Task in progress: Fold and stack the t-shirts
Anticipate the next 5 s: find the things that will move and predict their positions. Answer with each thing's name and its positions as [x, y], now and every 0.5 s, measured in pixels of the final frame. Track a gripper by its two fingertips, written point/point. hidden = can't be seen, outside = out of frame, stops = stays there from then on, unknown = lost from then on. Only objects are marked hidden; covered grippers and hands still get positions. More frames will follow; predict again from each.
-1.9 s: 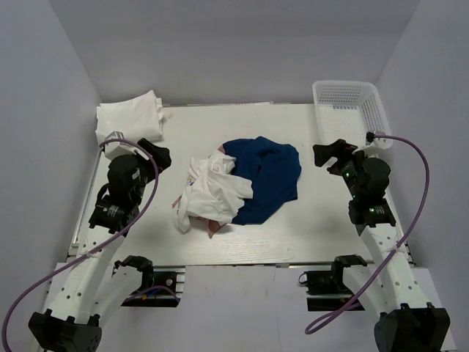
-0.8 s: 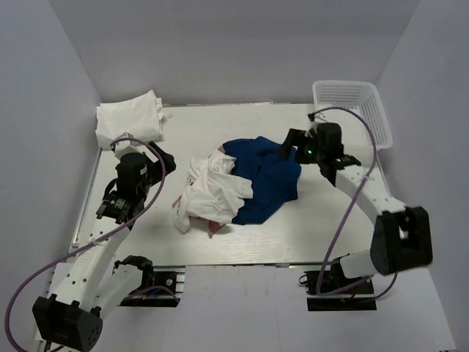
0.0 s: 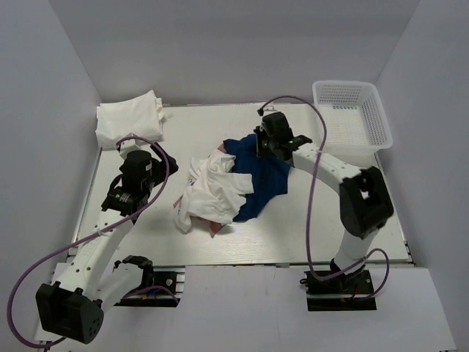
blue t-shirt: [260, 174] [272, 93] [335, 74] [361, 115] [355, 120] [355, 120] [355, 120] [355, 120] [355, 120] [355, 120] hidden
pink t-shirt: [232, 182] [238, 172] [238, 172] [238, 172] [238, 172] [238, 172] [238, 171] [245, 152] [272, 84] [295, 65] [319, 87]
white printed t-shirt: [213, 191] [216, 193] [216, 193] [216, 193] [216, 193] [216, 193] [216, 193] [226, 183] [253, 162] [262, 156] [262, 156]
robot's left gripper: [153, 172]/[174, 160] [154, 173]/[174, 160] [154, 172]/[175, 159] [164, 169]/[185, 158] [165, 172]/[186, 163] [166, 176]/[187, 168] [165, 177]/[186, 168] [164, 178]/[185, 169] [162, 179]/[184, 169] [160, 175]/[182, 164] [165, 167]/[187, 158]
robot's right gripper: [257, 149]/[257, 149] [282, 66]/[283, 66] [343, 44]/[344, 44] [339, 92]/[361, 93] [292, 93]/[314, 92] [249, 162]/[266, 153] [253, 161]/[258, 158] [254, 143]/[255, 143] [280, 49]/[283, 49] [313, 19]/[315, 19] [379, 14]/[381, 14]

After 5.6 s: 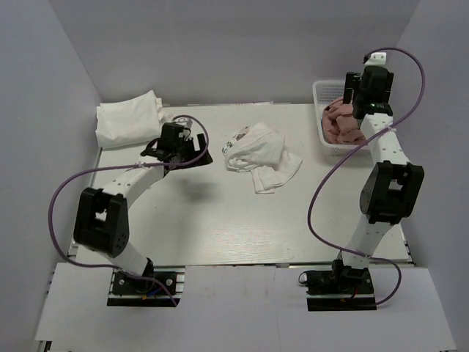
white printed t-shirt: [262, 156] [262, 156] [261, 155] [253, 157] [249, 159] [249, 140] [236, 156] [218, 190] [213, 199] [214, 195] [222, 177]
robot's left gripper: [192, 164]/[212, 160] [221, 156]/[241, 160] [236, 146]/[237, 147] [227, 146]/[227, 146] [225, 143]/[226, 143] [218, 134]/[218, 134] [169, 128]/[169, 128] [168, 169]/[192, 158] [162, 207]/[185, 196] [167, 221]/[189, 212] [170, 180]/[190, 172]
robot's right gripper: [353, 93]/[378, 94] [314, 105]/[338, 103] [290, 152]/[311, 152] [285, 166]/[305, 166] [273, 161]/[292, 161] [281, 148]/[281, 148] [328, 114]/[328, 114] [290, 151]/[305, 151] [279, 166]/[299, 166] [258, 195]/[277, 193] [274, 166]/[295, 168]

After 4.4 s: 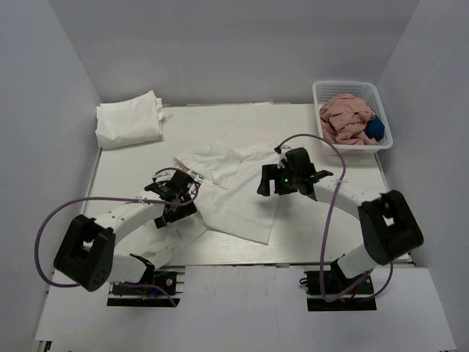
white printed t-shirt: [213, 199] [220, 182] [226, 167] [226, 167] [226, 167] [218, 169] [212, 171] [211, 173] [215, 167] [233, 143] [271, 149]
robot's left gripper: [166, 223]/[188, 214] [173, 192]/[193, 183] [185, 173]/[208, 168] [228, 209]/[249, 215] [237, 214]/[237, 214] [212, 189]/[212, 189] [190, 190]/[190, 190] [188, 190]/[188, 190] [180, 167]/[180, 167] [152, 101]/[152, 101] [92, 71]/[92, 71]
robot's right gripper: [258, 190]/[276, 188] [268, 174]/[289, 174] [285, 158]/[307, 163] [295, 166]/[316, 173] [299, 167]/[320, 174] [297, 169]/[318, 175] [292, 193]/[308, 196] [281, 197]/[284, 198] [295, 159]/[295, 159] [349, 83]/[349, 83] outside

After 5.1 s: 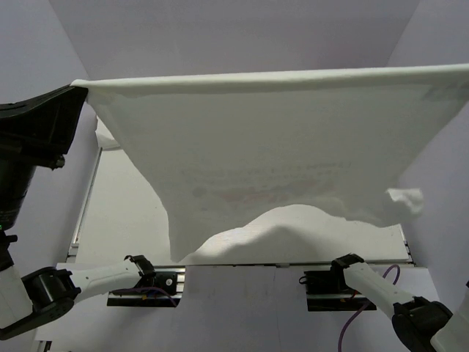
white printed t-shirt: [278, 150] [266, 166] [255, 178] [248, 186] [248, 186] [244, 188] [239, 195] [236, 199] [236, 199] [237, 199] [240, 198]
robot's left gripper: [82, 77]/[82, 77] [110, 45]/[110, 45] [200, 93]/[201, 92] [184, 117]/[206, 115] [181, 188]/[202, 181] [186, 167]/[206, 160] [212, 133]/[231, 130] [186, 143]/[209, 139] [181, 181]/[202, 175] [169, 199]/[190, 191] [160, 200]/[181, 190]
robot's right gripper: outside [468, 39]/[468, 39] [302, 97]/[302, 97] [277, 114]/[297, 115] [266, 149]/[285, 150] [261, 195]/[281, 195] [212, 262]/[219, 242] [220, 207]/[238, 192] [267, 184]/[289, 179] [285, 177]/[306, 175] [324, 177]/[345, 184]

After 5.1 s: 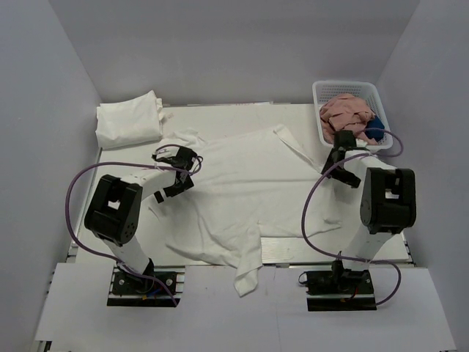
robot's left gripper: [160, 200]/[180, 190] [155, 196]/[175, 189] [162, 179]/[183, 170] [170, 178]/[191, 170] [169, 194]/[190, 186] [163, 198]/[184, 189] [154, 200]/[175, 192] [151, 200]/[171, 191] [150, 200]/[171, 191] [149, 200]/[170, 191] [149, 196]/[170, 188]
robot's right gripper: [332, 178]/[353, 186] [346, 169]/[367, 180] [281, 172]/[301, 172] [274, 199]/[294, 200] [277, 191]/[300, 191] [279, 155]/[300, 155] [291, 151]/[311, 150] [289, 150]/[309, 147] [267, 148]/[286, 143] [292, 146]/[312, 142] [278, 135]/[298, 130]

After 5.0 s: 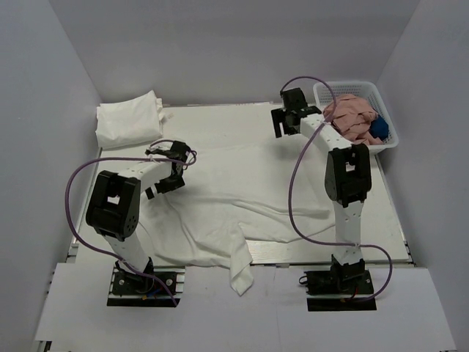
white printed t-shirt: [236, 200] [236, 200] [238, 189] [242, 170] [243, 167] [243, 167] [243, 167] [243, 163] stops
robot's left gripper: [149, 197]/[170, 189] [155, 179]/[177, 169] [166, 175]/[187, 168] [189, 127]/[208, 124] [185, 119]/[206, 115] [149, 216]/[169, 200] [149, 220]/[168, 202] [156, 218]/[176, 203] [170, 216]/[191, 205] [202, 216]/[223, 212] [216, 210]/[226, 208]
robot's right gripper: [281, 134]/[301, 129] [262, 173]/[282, 169] [269, 174]/[289, 173] [278, 129]/[297, 129] [262, 132]/[282, 124] [209, 241]/[215, 218] [210, 233]/[210, 233] [233, 212]/[243, 209] [255, 210]/[260, 209] [263, 201]/[263, 201] [252, 194]/[252, 194]

